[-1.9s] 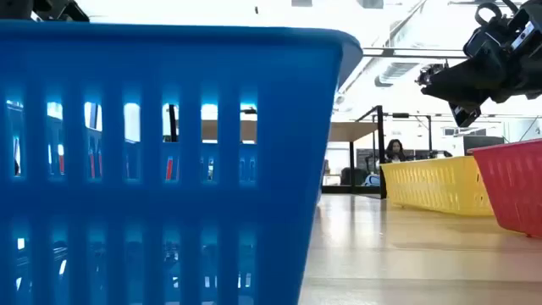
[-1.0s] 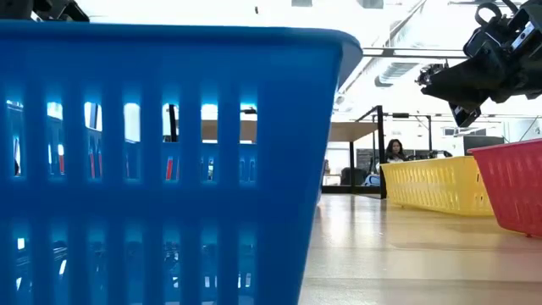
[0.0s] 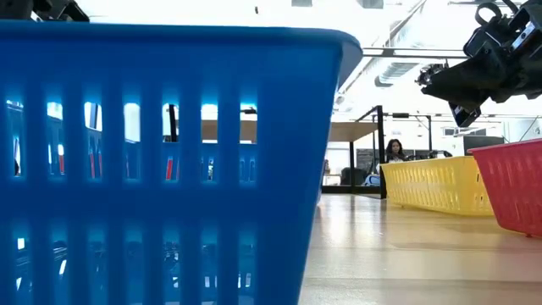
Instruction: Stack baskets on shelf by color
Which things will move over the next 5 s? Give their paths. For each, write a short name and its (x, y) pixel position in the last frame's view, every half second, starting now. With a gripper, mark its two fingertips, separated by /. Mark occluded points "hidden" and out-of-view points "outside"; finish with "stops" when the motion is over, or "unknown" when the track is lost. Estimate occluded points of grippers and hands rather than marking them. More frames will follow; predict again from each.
robot's right gripper: (430, 83)/(425, 91) (429, 83)/(425, 91) (429, 84)/(425, 92) (429, 83)/(425, 92) (419, 53)/(417, 64) (418, 30)/(418, 40) (422, 42)/(422, 53) (464, 50)/(461, 63) (473, 66)/(466, 77) (487, 83)/(472, 98) (519, 132)/(493, 143)

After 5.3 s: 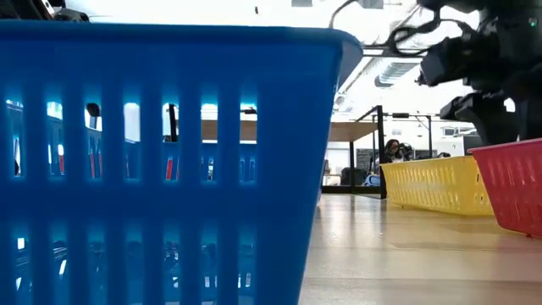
yellow plastic basket: (454, 186) (462, 178) (396, 101) (337, 51) (324, 63) (334, 89) (339, 103) stops
robot's left gripper: (137, 56)/(130, 39) (138, 57)/(131, 40) (138, 57)/(131, 40) (138, 57)/(131, 40) (137, 58)/(132, 39) (137, 60)/(132, 41) (137, 59)/(132, 41) (137, 60)/(132, 41) (137, 48)/(131, 30) (128, 41)/(125, 26) (113, 78)/(111, 73)
robot's right gripper: (536, 169)/(507, 174) (528, 186)/(525, 186) (436, 84)/(436, 84) (342, 25)/(342, 25) (333, 58)/(333, 58) (345, 93)/(345, 93) (348, 108)/(348, 108) (348, 108)/(347, 107) (349, 95)/(349, 95) (347, 66)/(349, 67) (334, 47)/(338, 50)

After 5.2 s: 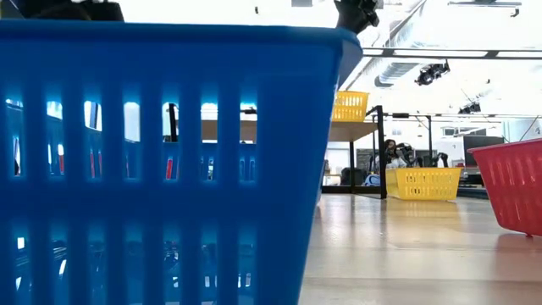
blue plastic basket: hidden hidden hidden hidden hidden hidden (140, 102) (175, 58) (190, 70) (203, 92) (207, 102)
robot's left gripper: (114, 95)/(112, 92) (109, 139)/(109, 141) (109, 149)/(110, 154) (101, 163)/(101, 169) (100, 166)/(100, 166) (92, 141)/(92, 141) (124, 95)/(124, 95) (173, 36)/(173, 36) (189, 57)/(189, 57) (192, 82)/(192, 82) (189, 90)/(188, 90)

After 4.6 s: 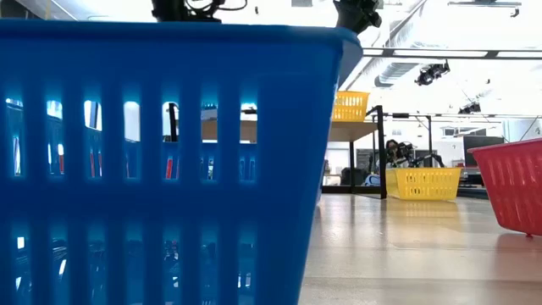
red plastic basket: (527, 188) (527, 188) (527, 188) (527, 188) (527, 188) (527, 188) (527, 188) (527, 188) (530, 185) (534, 182) (532, 161)
robot's left gripper: (190, 85)/(190, 85) (189, 90)/(188, 90) (193, 85)/(191, 85) (190, 64)/(188, 62) (184, 40)/(183, 34) (171, 17)/(168, 6) (163, 6)/outside (164, 7)/outside (164, 7)/outside (165, 7)/outside (177, 22)/(177, 14)
robot's right gripper: (334, 48)/(338, 50) (333, 45)/(336, 49) (333, 18)/(336, 25) outside outside outside outside outside outside outside outside

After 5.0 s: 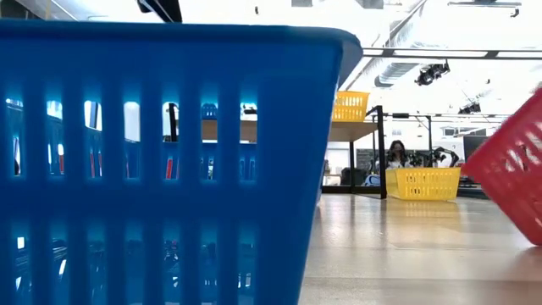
red plastic basket: (532, 161) (439, 53) (305, 23) (278, 34) hidden (278, 100) (278, 104) stops
robot's left gripper: (177, 22)/(177, 14) (185, 39)/(185, 34) (185, 52)/(186, 50) (183, 51)/(184, 48) (182, 51)/(183, 48) (172, 54)/(173, 52) (169, 55)/(169, 52) (169, 55)/(169, 52) (169, 52)/(169, 48) (186, 21)/(183, 13) outside
robot's right gripper: outside outside outside (276, 4)/(276, 4) (273, 56)/(273, 56) (276, 86)/(276, 86) (277, 93)/(277, 93) (276, 93)/(276, 93) (274, 79)/(276, 79) (286, 36)/(289, 38) (303, 8)/(307, 12)

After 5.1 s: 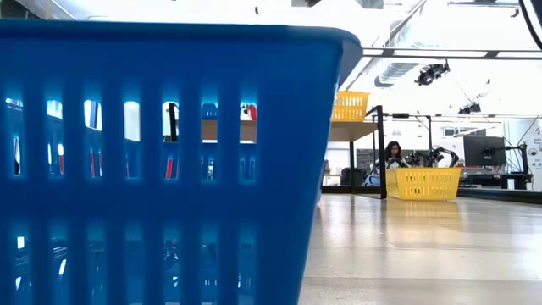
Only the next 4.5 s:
blue plastic basket: (273, 184) (273, 184) (273, 184) (273, 184) (273, 184) (276, 182) (275, 163) (276, 59) (252, 19) (231, 7)
robot's left gripper: outside (232, 6)/outside (251, 76)/(238, 66) (243, 107)/(230, 101) (248, 136)/(234, 134) (243, 150)/(240, 150) (245, 111)/(244, 111) outside outside outside
robot's right gripper: (306, 1)/(310, 6) outside outside stops

